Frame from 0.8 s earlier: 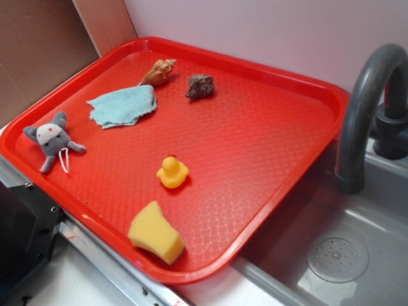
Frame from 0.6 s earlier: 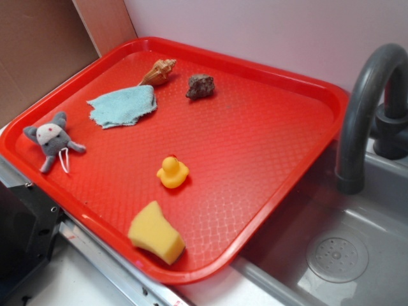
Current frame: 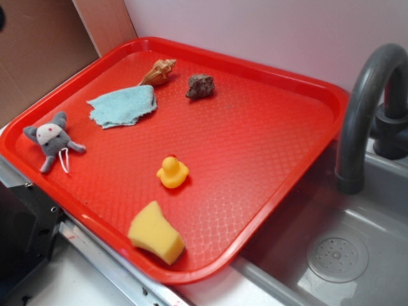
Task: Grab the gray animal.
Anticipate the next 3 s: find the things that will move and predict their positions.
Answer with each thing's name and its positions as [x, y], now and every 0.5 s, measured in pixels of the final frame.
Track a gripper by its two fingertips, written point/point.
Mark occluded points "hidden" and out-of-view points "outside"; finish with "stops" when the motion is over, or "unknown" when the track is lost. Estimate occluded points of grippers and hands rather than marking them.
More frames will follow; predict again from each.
gray plush animal: [54, 140] [54, 140] [54, 140] [54, 139] [56, 136] [57, 136] [55, 89]
robot's right gripper: outside outside/[10, 51] outside/[39, 80] [20, 131]/[59, 101] [39, 147]/[76, 121] [44, 147]/[72, 127] [53, 92]/[83, 76]

